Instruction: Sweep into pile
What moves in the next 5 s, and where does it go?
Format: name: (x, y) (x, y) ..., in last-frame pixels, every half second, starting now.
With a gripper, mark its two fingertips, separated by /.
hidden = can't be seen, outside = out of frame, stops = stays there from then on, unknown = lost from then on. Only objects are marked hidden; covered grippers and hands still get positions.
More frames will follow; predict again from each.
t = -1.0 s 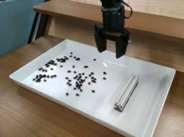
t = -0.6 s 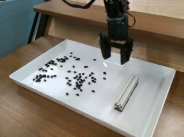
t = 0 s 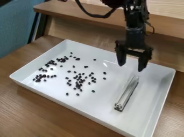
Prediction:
silver aluminum extrusion bar: (127, 92) (127, 92) (127, 92) (127, 91) (127, 91) (124, 89) (112, 82) (96, 75) (80, 71) (67, 69) (64, 67)
black beans: (67, 73) (67, 73) (67, 73) (67, 73) (67, 73) (67, 73) (67, 73) (66, 72) (61, 71) (57, 70) (55, 69)
black robot gripper: (121, 66)/(140, 72) (117, 77)/(137, 84) (120, 90)/(139, 98) (121, 90)/(137, 97) (122, 90)/(134, 96) (120, 89)/(130, 94) (107, 82)/(117, 87) (90, 74)/(100, 79) (77, 70)/(85, 74) (63, 67)/(72, 71) (58, 67)/(69, 71)

